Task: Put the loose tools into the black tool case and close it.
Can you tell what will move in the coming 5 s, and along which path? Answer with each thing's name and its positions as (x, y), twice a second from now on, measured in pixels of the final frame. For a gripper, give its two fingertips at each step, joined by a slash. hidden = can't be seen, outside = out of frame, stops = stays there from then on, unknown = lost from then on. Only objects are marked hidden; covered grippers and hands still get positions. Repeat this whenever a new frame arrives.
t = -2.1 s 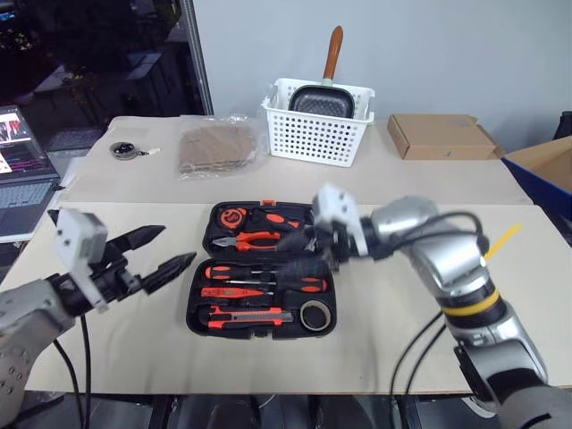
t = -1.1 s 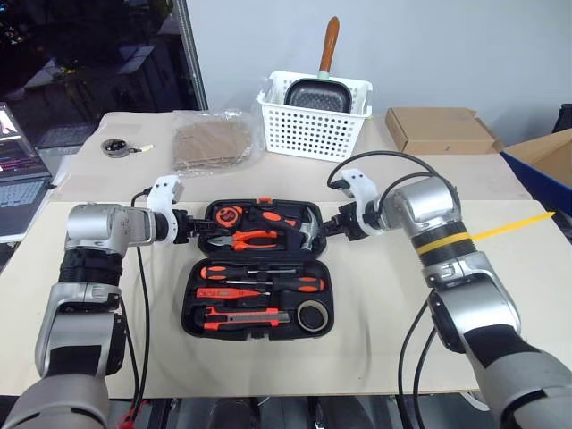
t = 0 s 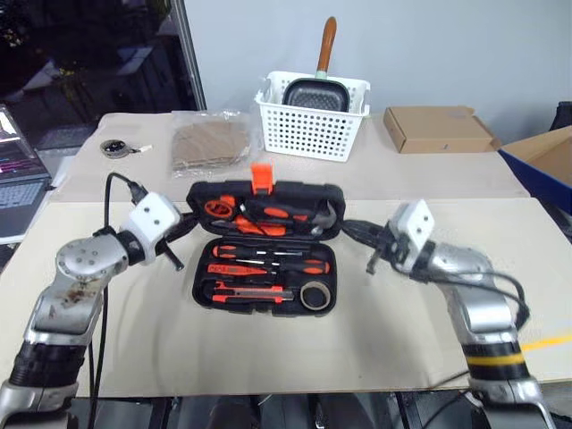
black tool case: (265, 250) (270, 294) (266, 299) (268, 299) (246, 251) (243, 243) (242, 242) stops
left gripper: (198, 214)/(197, 220) (141, 232)/(171, 263) (175, 248)/(189, 290) (194, 291)/(198, 353) (193, 280)/(205, 336) (199, 246)/(221, 282) (209, 255)/(223, 288) (212, 257)/(225, 290) (213, 257)/(227, 290) stops
right gripper: (341, 222)/(341, 227) (355, 279)/(352, 304) (353, 320)/(354, 337) (319, 354)/(317, 363) (303, 255)/(303, 262) (299, 246)/(292, 261) (284, 261)/(268, 281) (274, 261)/(262, 279) (274, 261)/(263, 278) (271, 259)/(259, 276) (268, 257)/(258, 271)

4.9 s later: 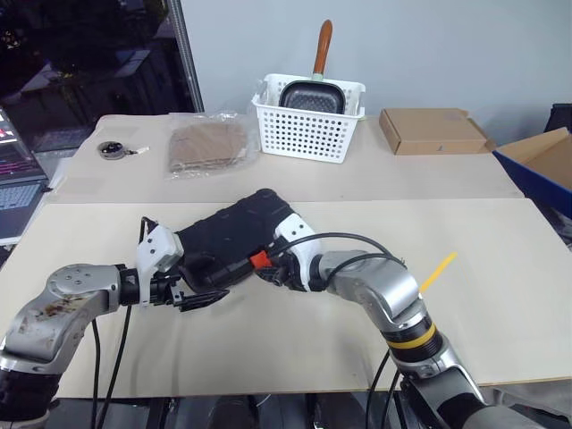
black tool case: (238, 241) (236, 240) (235, 238) (233, 236) (231, 235) (231, 236) (231, 236) (230, 235) (229, 234) stops
left gripper: (215, 258)/(230, 291) (218, 258)/(233, 290) (219, 257)/(235, 289) (219, 254)/(234, 286) (218, 254)/(233, 285) (219, 255)/(235, 286) (219, 253)/(236, 283) stops
right gripper: (266, 256)/(255, 272) (276, 258)/(269, 267) (270, 260)/(266, 265) (261, 256)/(257, 261) (257, 251)/(254, 255) (261, 246)/(258, 250) (268, 253)/(263, 257) (266, 253)/(261, 257) (262, 250)/(257, 255) (255, 244)/(250, 248) (254, 237)/(250, 241)

